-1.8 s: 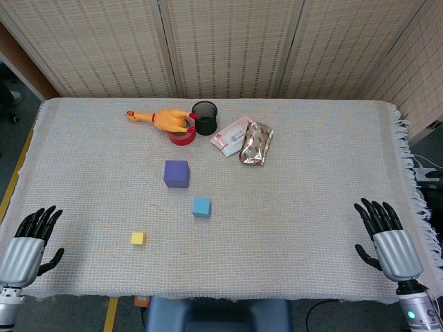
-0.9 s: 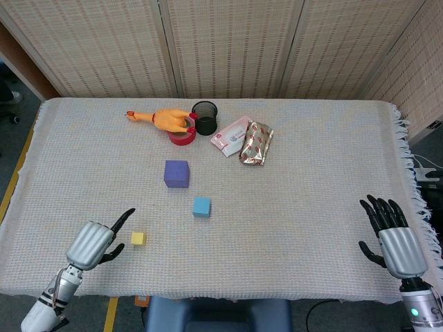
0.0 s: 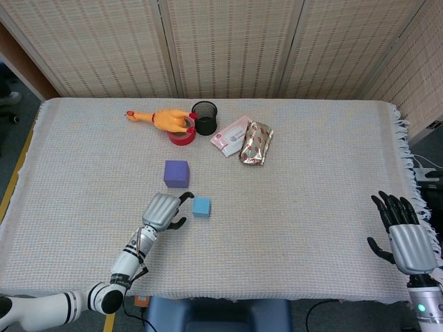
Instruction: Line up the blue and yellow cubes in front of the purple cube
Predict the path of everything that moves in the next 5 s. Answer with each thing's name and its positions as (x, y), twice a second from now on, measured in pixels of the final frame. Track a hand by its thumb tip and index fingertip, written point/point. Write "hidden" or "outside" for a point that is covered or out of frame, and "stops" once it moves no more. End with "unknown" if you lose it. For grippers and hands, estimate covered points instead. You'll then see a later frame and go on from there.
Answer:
blue cube: (201, 207) (201, 207) (202, 207) (188, 200) (177, 196) (176, 197) (176, 197) (176, 197) (176, 197) (176, 196) (176, 192)
left robot hand: (186, 218)/(193, 196) (193, 216)/(200, 196) (196, 214)/(202, 196) (183, 208)/(188, 189) (173, 204)/(177, 185) (172, 204)/(176, 186) (173, 205)/(178, 184) (175, 217)/(182, 195) (176, 230)/(185, 207) (167, 232)/(177, 205) (167, 226)/(176, 200)

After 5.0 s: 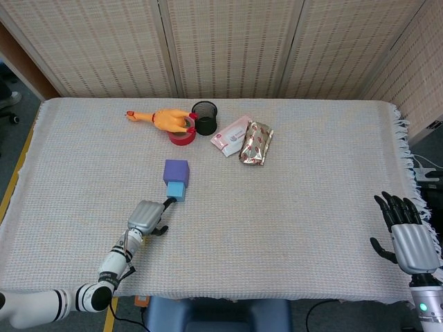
yellow cube: (138, 239) (138, 239) (138, 239) (138, 239) (138, 237) (150, 228) (170, 217) (171, 212) (173, 210) stops
left robot hand: (167, 226)/(176, 200) (167, 228)/(176, 202) (152, 238)/(159, 216) (141, 245)/(146, 228) (141, 243)/(143, 230) (152, 234)/(155, 221) (172, 223)/(176, 210) (173, 217)/(176, 205) (175, 216)/(178, 203) (175, 220)/(179, 207) (167, 234)/(172, 216)
right robot hand: (371, 239)/(375, 196) (370, 239)/(374, 196) (370, 241)/(373, 198) (369, 242)/(372, 199) (368, 242)/(370, 200) (365, 243)/(366, 201) (367, 241)/(369, 199) (367, 240)/(370, 198) (368, 240)/(371, 198) (368, 241)/(370, 199) (367, 243)/(369, 201)

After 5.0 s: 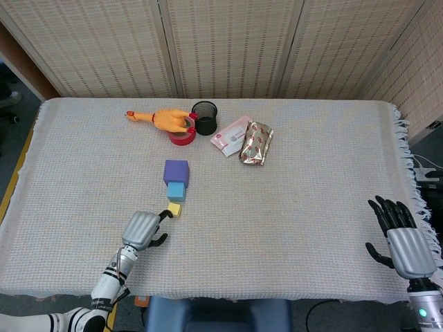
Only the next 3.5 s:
left robot hand: (167, 234)/(172, 216) (169, 236)/(175, 218) (170, 235)/(177, 216) (172, 233)/(178, 216) (172, 234)/(178, 215) (172, 237)/(179, 215) (172, 238)/(181, 213) (172, 237)/(180, 211)

